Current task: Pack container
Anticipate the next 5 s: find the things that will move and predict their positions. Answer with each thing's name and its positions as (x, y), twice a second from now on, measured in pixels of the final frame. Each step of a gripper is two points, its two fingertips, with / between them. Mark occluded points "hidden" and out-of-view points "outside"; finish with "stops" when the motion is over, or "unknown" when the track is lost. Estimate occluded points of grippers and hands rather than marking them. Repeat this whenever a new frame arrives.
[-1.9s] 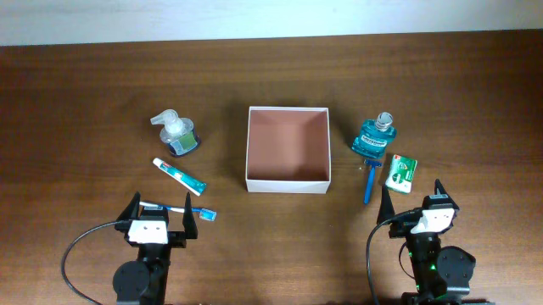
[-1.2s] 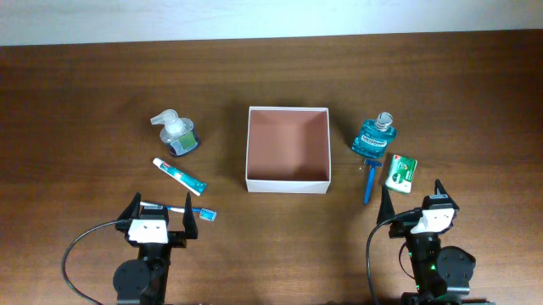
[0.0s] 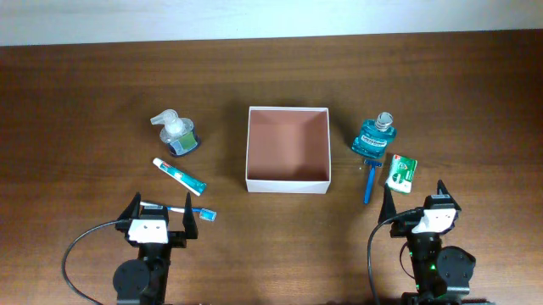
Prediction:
robot's right gripper: (388, 185)/(433, 183) (389, 184)/(432, 186) (400, 141)/(446, 149) (407, 97)/(456, 101) (367, 117)/(406, 115) (373, 124)/(402, 121) (374, 120)/(396, 119) (361, 114)/(403, 116) (368, 113)/(396, 115) (372, 119)/(388, 121) (376, 119)/(384, 120)

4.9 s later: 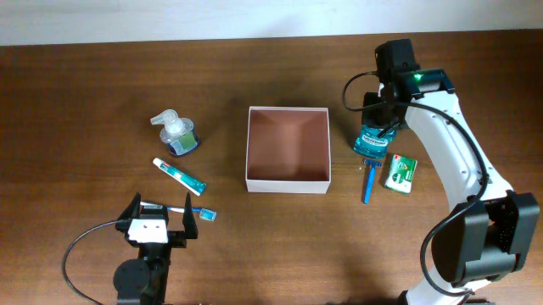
teal mouthwash bottle: (375, 137) (374, 108) (349, 95) (309, 104) (301, 106) (307, 107) (315, 109) (318, 110) (317, 112) (319, 113) (322, 114)
white box with pink interior: (288, 149) (288, 149) (288, 149) (288, 149) (288, 149) (291, 147) (295, 144) stops
robot's right gripper: (376, 119)/(384, 120) (385, 82)/(395, 82) (343, 74)/(353, 73) (307, 85)/(316, 83) (293, 87)/(301, 85) (301, 88)/(309, 86) (312, 83)/(321, 81) (304, 88)/(325, 84) (302, 86)/(327, 81) (318, 88)/(333, 87) (302, 80)/(333, 79)

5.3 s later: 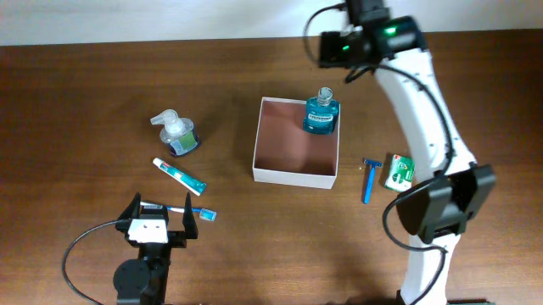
robot's right gripper: (326, 54)/(358, 56) (377, 68)/(386, 71) (361, 84)/(361, 84) (350, 98)/(350, 98) (347, 95)/(347, 95) (332, 99)/(332, 99) (327, 103)/(327, 103) (340, 97)/(340, 97) (356, 120)/(356, 120) (333, 113)/(333, 113) (335, 112)/(335, 112)

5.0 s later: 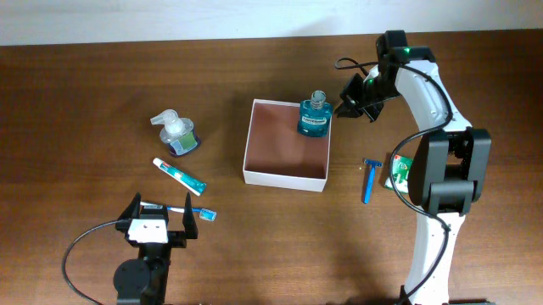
teal mouthwash bottle: (315, 116) (314, 116) (314, 116) (309, 116) (301, 117) stops
robot's right gripper: (335, 112)/(335, 112) (329, 101)/(329, 101) (353, 110)/(353, 110) (326, 108)/(326, 108) (391, 125)/(396, 130) (427, 133)/(455, 143) (424, 139)/(457, 145) (426, 160)/(475, 172) (400, 156)/(444, 164) (388, 162)/(427, 172) (387, 158)/(416, 168)

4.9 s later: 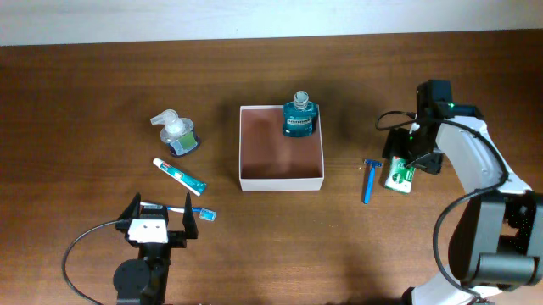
green and white soap bar: (401, 174) (405, 175) (404, 175) (403, 175) (405, 173) (400, 163) (339, 138) (298, 139) (307, 154) (300, 161) (297, 164)
robot's right gripper: (387, 156)/(417, 166) (398, 165)/(423, 175) (393, 163)/(417, 172) (395, 162)/(414, 171) (396, 169)/(407, 174) (396, 153)/(409, 157) (326, 134)/(339, 133) (287, 136)/(299, 134) (295, 150)/(308, 149) (286, 147)/(313, 145) (330, 147)/(355, 148)

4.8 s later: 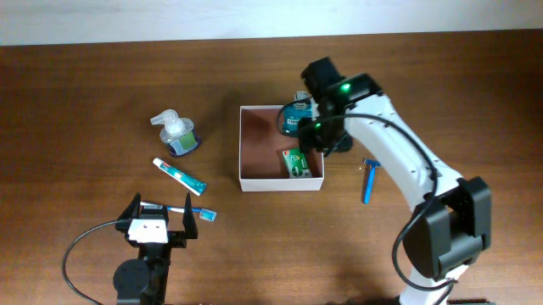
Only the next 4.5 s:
blue disposable razor: (370, 180) (370, 180) (370, 180) (370, 180) (370, 180) (370, 180) (370, 180) (373, 179) (358, 129) (329, 128)
robot's right gripper: (305, 148)/(328, 148) (358, 154)/(374, 158) (364, 180)/(379, 185) (363, 170)/(378, 174) (363, 171)/(376, 175) (364, 171)/(373, 174) (364, 172)/(373, 175) (370, 177)/(370, 177) (364, 101)/(365, 101) (318, 114)/(319, 114)

